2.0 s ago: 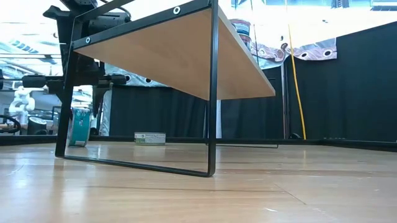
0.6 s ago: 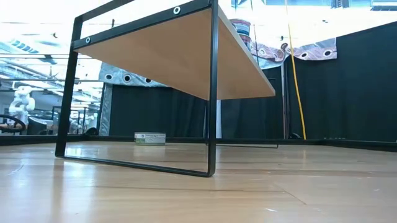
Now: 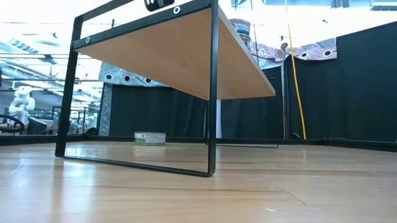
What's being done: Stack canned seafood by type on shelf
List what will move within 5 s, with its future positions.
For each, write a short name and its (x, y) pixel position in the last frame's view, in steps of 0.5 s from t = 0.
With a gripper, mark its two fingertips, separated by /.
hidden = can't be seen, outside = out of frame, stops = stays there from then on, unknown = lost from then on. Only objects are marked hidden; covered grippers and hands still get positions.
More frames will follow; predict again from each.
teal seafood can: hidden (173, 1) (173, 4) (171, 8) (169, 11) (169, 11) (167, 11) (164, 12) stops
robot's left gripper: outside outside (165, 12)/outside (160, 29)/(163, 2) (152, 39)/(157, 14) outside outside outside (159, 2)/(166, 0) (159, 28)/(165, 28) (160, 27)/(165, 27)
robot's right gripper: outside outside outside outside outside outside (218, 12)/(218, 12) (211, 32)/(211, 32) (249, 27)/(249, 27) (244, 52)/(244, 52) (236, 52)/(236, 52)

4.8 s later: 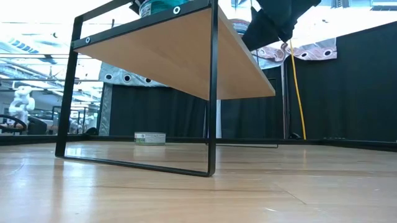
robot's left gripper: (160, 28)/(166, 27) (152, 26)/(155, 28) (147, 18)/(150, 21) (160, 25)/(164, 23) (154, 8)/(156, 2) (149, 13)/(150, 9) (144, 10)/(143, 5) stops
robot's right gripper: (237, 53)/(237, 53) (240, 53)/(240, 53) outside outside outside outside outside outside outside outside outside

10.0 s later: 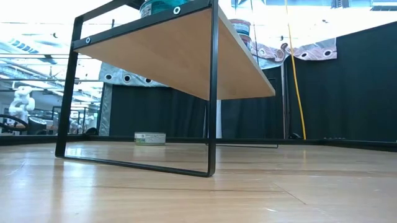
robot's left gripper: (142, 5)/(140, 0) (142, 5)/(140, 0) (142, 5)/(140, 0) (142, 5)/(140, 0) (143, 4)/(141, 1) outside outside (109, 0)/(111, 2) outside outside outside
robot's right gripper: outside outside outside outside outside outside outside outside outside outside outside/(207, 6)

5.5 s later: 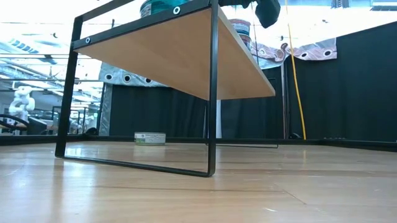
robot's left gripper: outside outside outside outside outside outside outside (140, 29)/(140, 29) (140, 87)/(140, 87) (137, 118)/(136, 118) (137, 126)/(136, 126)
robot's right gripper: outside/(208, 9) (205, 0)/(214, 13) outside/(216, 20) outside/(221, 23) outside/(226, 28) outside/(231, 23) outside outside outside outside outside

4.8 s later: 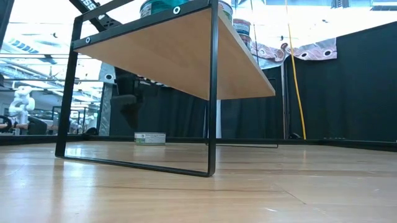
white and green can: (150, 139) (150, 139) (148, 137) (139, 129) (139, 129) (138, 129) (138, 129) (138, 129) (138, 129) (140, 120) hidden
robot's left gripper: (137, 126)/(136, 126) (137, 126)/(137, 126) (132, 132)/(132, 132) (111, 134)/(111, 134) (123, 87)/(122, 88) (142, 85)/(123, 93) (147, 100)/(122, 106) (151, 112)/(128, 115) (150, 115)/(133, 117) (146, 105)/(136, 107) (140, 40)/(137, 44)

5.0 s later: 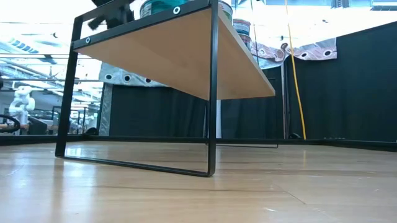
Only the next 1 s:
robot's left gripper: (140, 40)/(137, 44) outside outside

